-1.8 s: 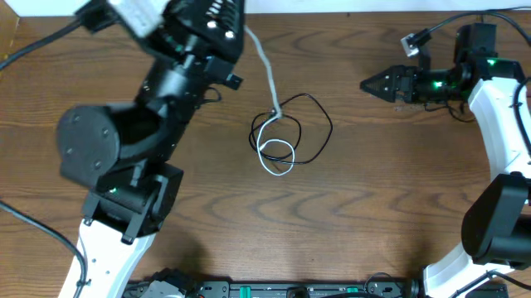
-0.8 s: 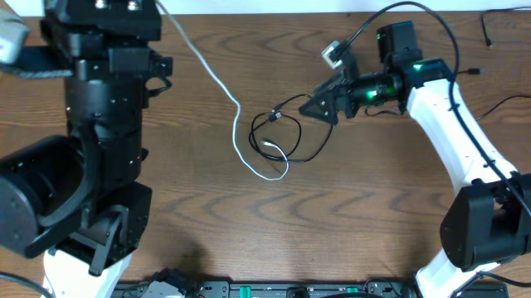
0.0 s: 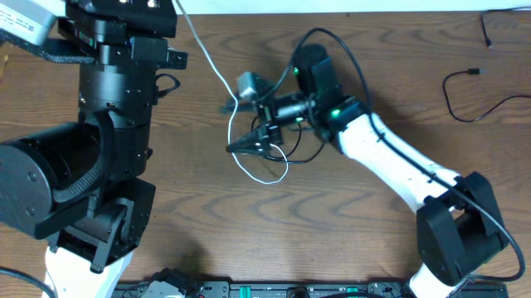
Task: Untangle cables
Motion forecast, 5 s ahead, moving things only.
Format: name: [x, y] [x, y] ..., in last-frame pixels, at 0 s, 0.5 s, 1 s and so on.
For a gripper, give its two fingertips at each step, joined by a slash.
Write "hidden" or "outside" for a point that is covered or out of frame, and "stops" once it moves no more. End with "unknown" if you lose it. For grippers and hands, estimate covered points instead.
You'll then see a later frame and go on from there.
white cable: [233, 110] [235, 111] [284, 93] [324, 65] [402, 99] [458, 97] hidden hidden hidden [519, 159] [519, 159]
robot's left gripper: outside outside outside [212, 15]/[215, 15] [203, 41]/[241, 39] [204, 46]/[243, 45] [204, 45]/[244, 44] [204, 45]/[243, 43] [204, 45]/[243, 43] [219, 50]/[256, 50] [255, 80]/[285, 88]
robot's right gripper: [229, 147]/[222, 112] [215, 108]/[215, 108] [294, 86]/[294, 86] [390, 34]/[390, 34] [460, 29]/[460, 29] outside outside outside outside outside [497, 73]/[521, 97]

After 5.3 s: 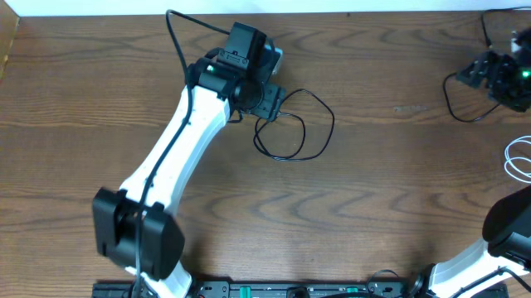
black looped cable: [292, 127] [292, 127] [292, 127] [290, 133] [288, 127] [286, 98] [289, 101] [300, 118] [371, 100] [484, 61] hidden
robot's left gripper: [253, 95]/[279, 106] [252, 128]/[273, 134] [250, 126]/[269, 131] [252, 135]/[260, 138] [258, 129]/[259, 129] [267, 60]/[268, 60] [276, 62]/[278, 63] [297, 82]/[298, 82] [295, 83]/[298, 84] stops
robot's right gripper: [458, 75]/[488, 92] [447, 81]/[481, 95] [447, 82]/[482, 95] [446, 84]/[481, 97] [440, 82]/[472, 95] [381, 75]/[410, 80] [333, 70]/[347, 55] [304, 72]/[305, 70] [358, 12]/[358, 12] outside outside

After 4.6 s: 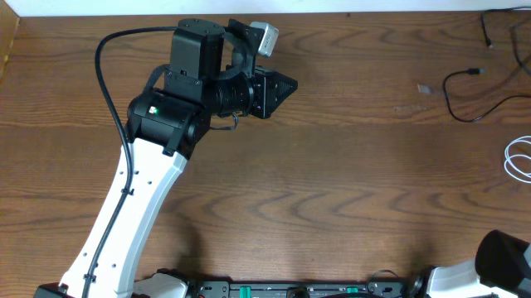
black looped cable: [501, 73] hidden hidden [523, 91] [526, 97] [529, 101] hidden hidden hidden [529, 101] [529, 101]
robot's left gripper: [293, 83]/[297, 84] [293, 84]/[296, 85] [292, 84]/[296, 85] [291, 83]/[295, 84] [288, 82]/[297, 85] [252, 71]/[291, 77] [246, 71]/[288, 78] stops
robot's right gripper: outside outside outside outside outside [476, 41]/[517, 51] [463, 69]/[527, 69] [483, 85]/outside [485, 67]/outside [448, 106]/[512, 103] [405, 152]/[459, 141]

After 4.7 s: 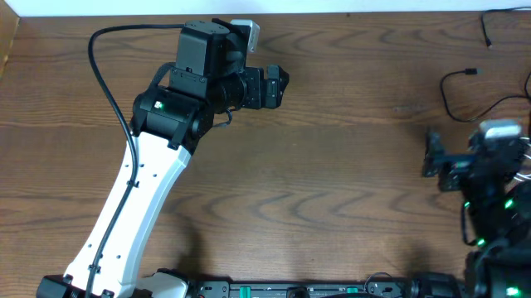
robot's left gripper: [246, 71]/[288, 78] [246, 71]/[288, 78] [246, 72]/[287, 78] [246, 72]/[287, 78] [244, 71]/[286, 77] [232, 74]/[274, 91] [184, 100]/[227, 118] [164, 141]/[208, 156] [165, 157]/[208, 171] [163, 163]/[205, 174] [162, 163]/[205, 174]
robot's right gripper: [427, 128]/[487, 121] [398, 160]/[450, 149] [391, 169]/[439, 160] stops

